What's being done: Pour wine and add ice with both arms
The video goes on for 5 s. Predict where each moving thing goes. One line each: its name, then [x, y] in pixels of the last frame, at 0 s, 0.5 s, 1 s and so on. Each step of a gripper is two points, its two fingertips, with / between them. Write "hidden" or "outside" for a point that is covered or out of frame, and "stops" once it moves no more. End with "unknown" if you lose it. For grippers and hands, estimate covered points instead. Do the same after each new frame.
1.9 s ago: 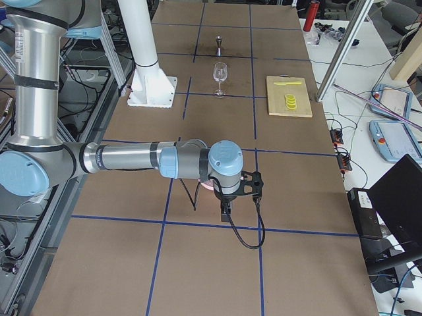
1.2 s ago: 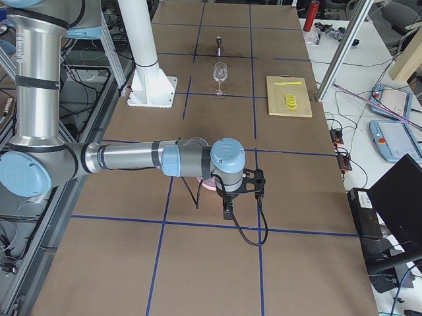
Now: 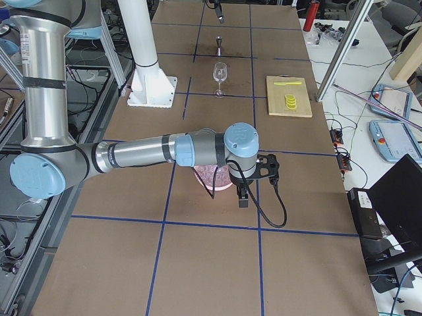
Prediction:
steel jigger: [219, 46] [219, 46] [219, 46] [219, 46] [219, 46] [219, 46] [219, 46] [220, 45] [223, 41] [226, 37] [232, 33]
robot's left gripper: [221, 18]/[221, 24] [213, 22]/[213, 27] [210, 32]/[211, 38] [215, 36]/[216, 43] [217, 42]/[218, 49] [219, 45]/[219, 50] [219, 46]/[220, 50] [220, 47]/[221, 48] [222, 44]/[222, 45] [227, 38]/[227, 39] [233, 34]/[233, 35]
robot's right gripper: [241, 178]/[243, 202] [242, 174]/[243, 197] [243, 170]/[243, 193] [244, 167]/[243, 190] [243, 161]/[242, 184] [244, 159]/[242, 181] [244, 158]/[242, 180] [244, 159]/[242, 181] [243, 158]/[241, 180] [241, 147]/[238, 167] [238, 144]/[235, 162]

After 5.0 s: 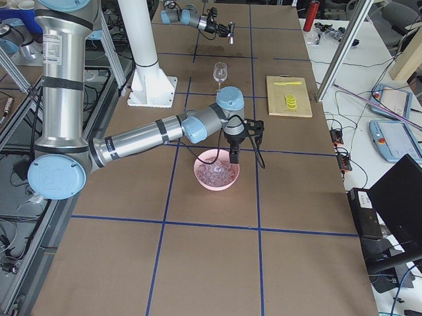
steel jigger: [231, 33] [233, 31] [235, 30] [234, 33] [231, 40] [228, 47] [226, 50] stops
robot's left gripper: [232, 34]/[233, 36] [237, 30]/[237, 31] [237, 30]/[237, 32] [238, 31]/[237, 33] [232, 41]/[230, 43] [229, 49]/[228, 51] stops
robot's right gripper: [238, 144]/[236, 162] [232, 147]/[228, 164] [225, 151]/[220, 168] [223, 152]/[216, 169] [221, 154]/[215, 170] stops

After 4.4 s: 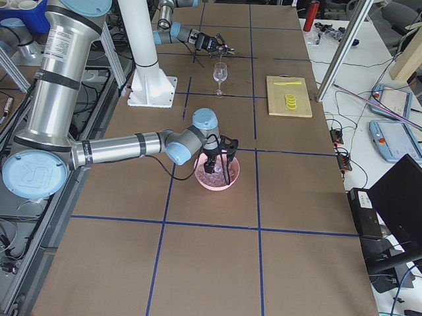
steel jigger: [226, 50] [225, 50] [225, 50] [224, 49] [224, 49] [223, 48] [224, 48] [224, 48] [226, 47] [229, 45] [232, 40]
robot's left gripper: [230, 51]/[229, 54] [230, 50]/[229, 53] [230, 48]/[229, 52] [228, 48]/[227, 52] [227, 49]/[226, 52] [227, 47]/[226, 50] [227, 44]/[226, 48] [228, 46]/[227, 49] [228, 49]/[227, 52] [232, 46]/[231, 49] [236, 41]/[234, 44]

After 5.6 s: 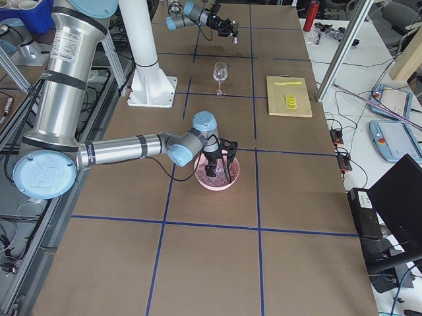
steel jigger: [235, 32] [235, 32] [235, 31] [235, 32] [234, 34] [232, 35] [230, 37] [227, 39] [226, 42] stops
clear ice cube: [217, 172] [217, 172] [217, 172] [218, 168] [219, 163] [222, 155] [224, 148] [227, 140] [231, 131] [235, 121] [239, 113]
robot's left gripper: [237, 34]/[236, 36] [237, 33]/[236, 35] [237, 33]/[236, 35] [237, 34]/[236, 36] [237, 36]/[236, 38] [236, 39]/[235, 41] [233, 38]/[232, 39] [228, 41]/[227, 42] [227, 42]/[226, 44] stops
robot's right gripper: [219, 159]/[214, 175] [219, 160]/[214, 175] [218, 164]/[214, 176] [216, 167]/[215, 171] [217, 162]/[215, 166] [221, 158]/[219, 162] [224, 149]/[223, 153] [226, 139]/[225, 143] [229, 129]/[228, 134] [234, 119]/[233, 124] [238, 112]/[238, 116]

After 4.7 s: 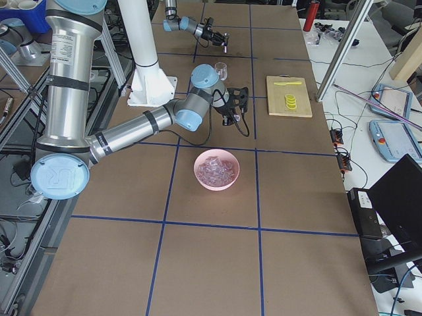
clear ice cube: [237, 118] [240, 110] [244, 101] [247, 93] [245, 85] [242, 77] [237, 66] [231, 62] [226, 61] [221, 60] [220, 65]
robot's left gripper: [227, 43]/[226, 45] [227, 43]/[226, 46] [226, 41]/[224, 47] [224, 43]/[222, 50] [219, 41]/[216, 47] [212, 41]/[208, 47] [209, 36]/[205, 42] [209, 30]/[205, 36] [215, 23]/[211, 29] [217, 21]/[213, 26] [222, 15]/[217, 21]
robot's right gripper: [235, 117]/[235, 121] [240, 109]/[239, 114] [243, 103]/[242, 107] [245, 92]/[245, 96] [244, 85]/[244, 90] [241, 76]/[241, 80] [236, 63]/[236, 67] [228, 59]/[228, 63] [222, 57]/[222, 61] [218, 59]/[218, 63] [219, 57]/[218, 64]

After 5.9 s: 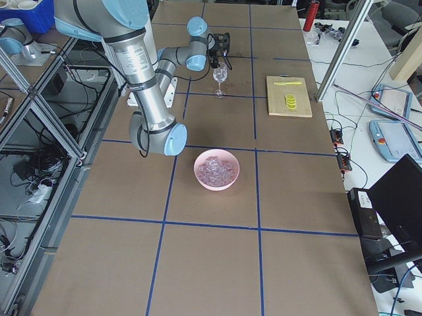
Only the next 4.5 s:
robot's left gripper: outside/[235, 2] outside outside outside outside outside stops
robot's right gripper: [219, 50]/[218, 66] [238, 54]/[237, 70] [260, 85]/[263, 99] [276, 135]/[282, 151] [266, 179]/[271, 200] [249, 196]/[252, 219] [247, 196]/[248, 220] [245, 203]/[247, 227] stops

